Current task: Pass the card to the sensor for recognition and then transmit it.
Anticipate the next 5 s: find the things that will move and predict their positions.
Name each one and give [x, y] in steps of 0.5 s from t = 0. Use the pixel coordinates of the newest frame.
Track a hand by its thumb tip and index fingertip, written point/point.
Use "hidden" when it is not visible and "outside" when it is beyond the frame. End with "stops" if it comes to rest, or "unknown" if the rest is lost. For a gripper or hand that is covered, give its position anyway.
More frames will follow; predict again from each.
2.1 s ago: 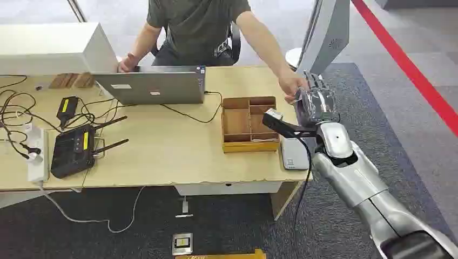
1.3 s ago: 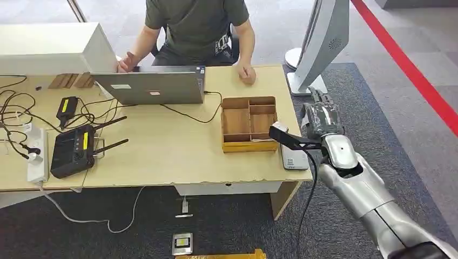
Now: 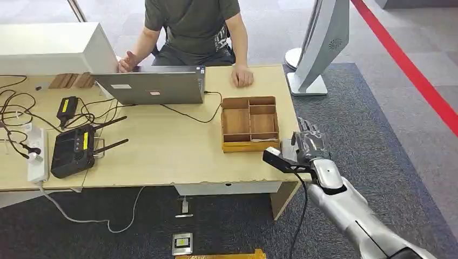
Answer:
small white card: [289, 149] [293, 149] [297, 149] [311, 119] [319, 79] [287, 82] [265, 83] [265, 88] [252, 78] [234, 71] [233, 75]
robot hand: [294, 136]/[299, 118] [300, 137]/[305, 120] [305, 138]/[311, 121] [315, 107]/[322, 86] [318, 65]/[326, 39] [285, 69]/[291, 44] [263, 77]/[267, 53] [263, 89]/[267, 59] [261, 105]/[272, 64] [259, 115]/[275, 75] [261, 133]/[273, 90]
human hand on the right: [234, 78]/[238, 86] [234, 78]/[237, 86] [233, 79]/[237, 86] [233, 79]/[237, 87] [233, 78]/[237, 86] [235, 78]/[242, 86] [243, 80]/[257, 89] [251, 83]/[261, 89] [243, 71]/[250, 79] [232, 65]/[236, 71] [228, 72]/[233, 79]

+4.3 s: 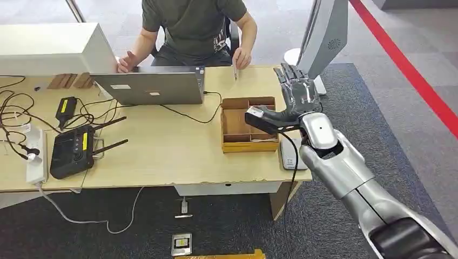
small white card: [235, 69] [233, 74] [232, 78] stops
robot hand: [259, 108]/[276, 69] [260, 126]/[274, 84] [261, 144]/[272, 99] [264, 154]/[270, 109] [270, 153]/[269, 113] [270, 155]/[269, 116] [272, 157]/[271, 120] [271, 160]/[270, 123] [269, 161]/[267, 125] [268, 150]/[269, 123] [267, 139]/[272, 121]
human hand on the right: [233, 62]/[238, 68] [229, 69]/[235, 76] [226, 76]/[232, 83] [223, 80]/[230, 88] stops

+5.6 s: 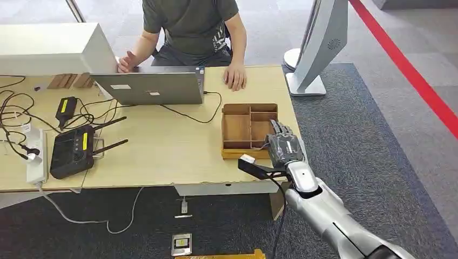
small orange patterned card: [263, 146] [265, 141] [263, 124] [258, 101] [254, 82] hidden hidden [233, 62] [233, 74] stops
robot hand: [268, 138]/[272, 120] [268, 135]/[270, 116] [264, 121]/[266, 100] [259, 99]/[261, 76] [256, 79]/[257, 54] [260, 69]/[263, 44] [253, 64]/[255, 42] [235, 89]/[244, 47] [304, 87]/[327, 57] [347, 116]/[373, 82] [389, 140]/[420, 114]
human hand on the right: [225, 81]/[230, 88] [225, 81]/[230, 88] [225, 78]/[231, 86] [227, 71]/[233, 79] [232, 69]/[240, 77] [253, 83]/[260, 92] [248, 72]/[255, 79] [229, 62]/[235, 64] [230, 69]/[235, 74] stops

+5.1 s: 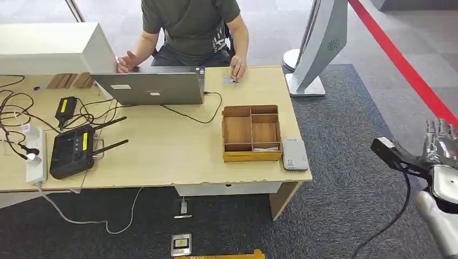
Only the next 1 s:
robot hand: [397, 145]/[429, 121] [415, 180]/[452, 170] outside

